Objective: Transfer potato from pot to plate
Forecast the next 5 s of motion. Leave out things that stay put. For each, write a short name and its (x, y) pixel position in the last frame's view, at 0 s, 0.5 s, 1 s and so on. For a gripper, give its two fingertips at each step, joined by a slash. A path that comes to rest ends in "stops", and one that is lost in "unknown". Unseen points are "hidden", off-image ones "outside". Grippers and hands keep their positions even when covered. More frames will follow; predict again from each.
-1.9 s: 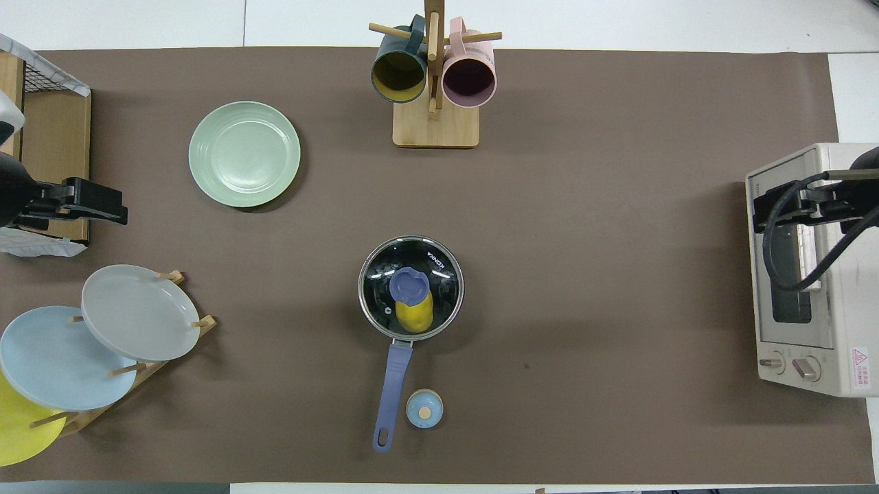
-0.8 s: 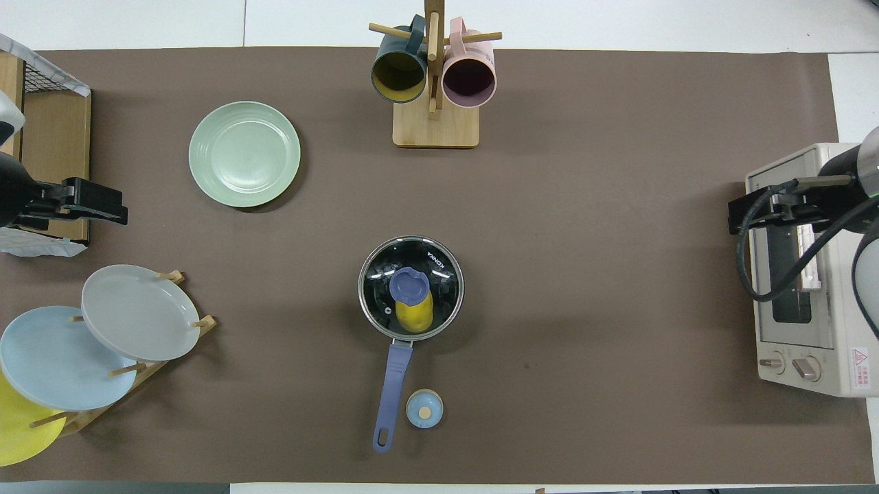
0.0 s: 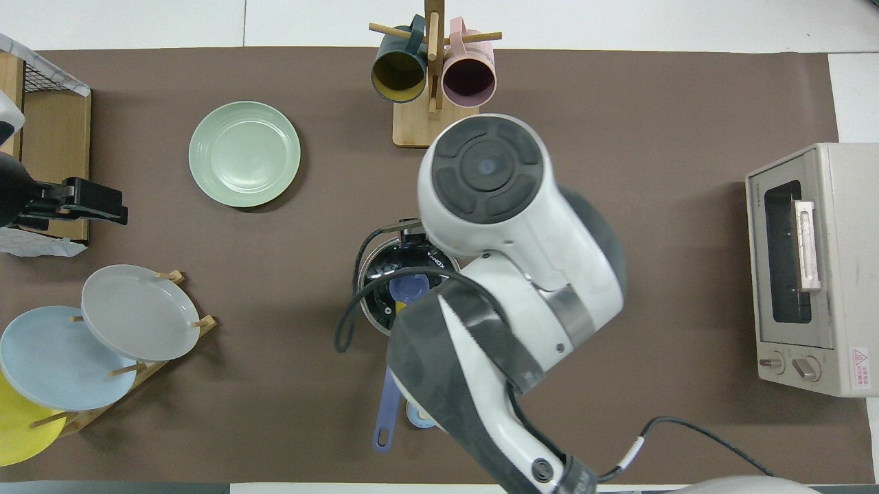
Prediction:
glass lid with blue knob: (411, 287) (411, 287) (411, 287) (411, 287) (411, 287) (453, 258) (614, 211) (659, 240) (659, 259) stops
robot's left gripper: (119, 214)/(44, 220) (119, 214)/(44, 220) (119, 214)/(44, 220) (119, 214)/(44, 220) (119, 214)/(44, 220) (119, 214)/(44, 220) (119, 214)/(44, 220) (134, 218)/(59, 221) (274, 258)/(201, 265) (408, 281)/(352, 292) (422, 283)/(372, 296)
robot's right gripper: (496, 228)/(432, 236) (431, 256)/(374, 266) (433, 271)/(378, 283) (432, 282)/(382, 294) (428, 282)/(391, 291) (474, 254)/(434, 265) (640, 199)/(602, 212) (686, 225)/(651, 236) (682, 255)/(649, 266) (706, 237)/(654, 253) (796, 214)/(724, 231)

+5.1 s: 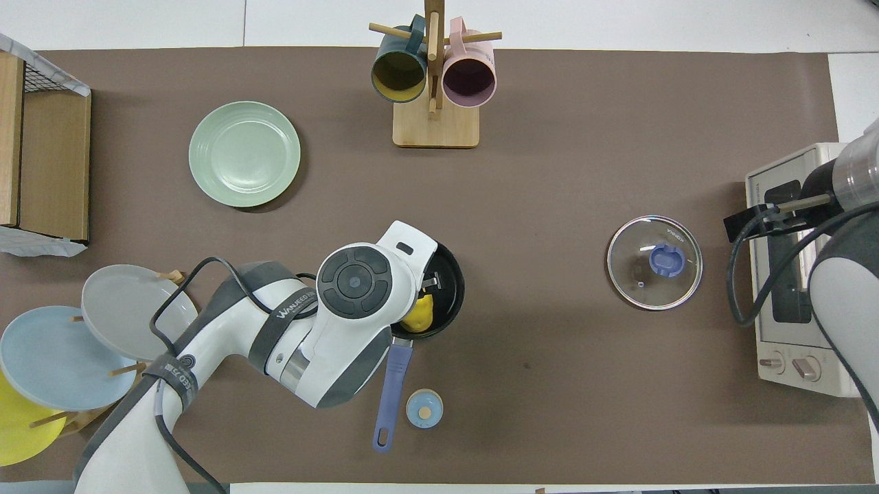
yellow potato: (413, 305) (413, 305) hidden hidden (411, 299) (328, 242) (245, 172) (235, 154) stops
robot's left gripper: (425, 286)/(375, 299) (438, 297)/(390, 309) (442, 304)/(394, 315) (434, 305)/(404, 312) (431, 306)/(401, 313) (354, 239)/(317, 250) (238, 160)/(203, 165) (248, 154)/(218, 156) (251, 154)/(209, 154) (185, 133)/(123, 137) (120, 194)/(43, 200)
robot's right gripper: (811, 218)/(735, 233) (829, 230)/(750, 240) (833, 230)/(754, 239) (841, 229)/(762, 237) (844, 230)/(765, 238) (845, 231)/(766, 239) (846, 225)/(767, 232) (848, 222)/(768, 229) (848, 221)/(768, 228) (833, 227)/(758, 233) (837, 227)/(761, 232)

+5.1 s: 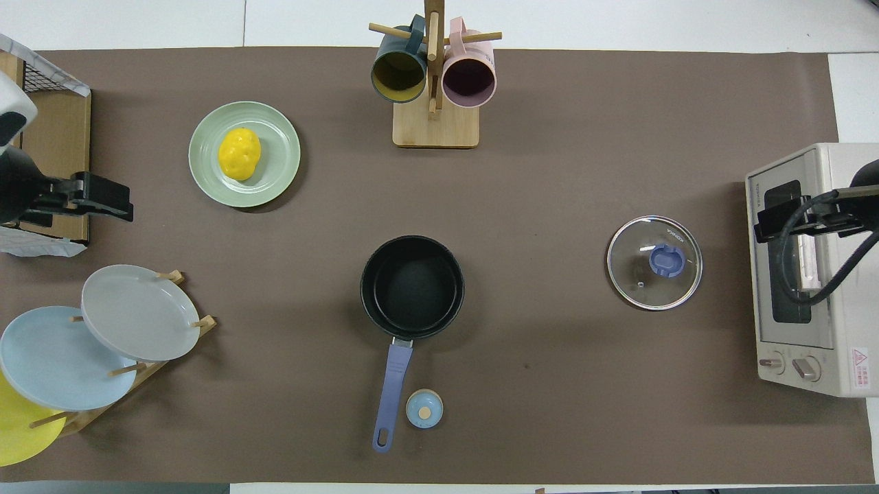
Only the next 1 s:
robot's left gripper: (123, 206)/(46, 211) (142, 222)/(68, 227) (147, 222)/(73, 228)

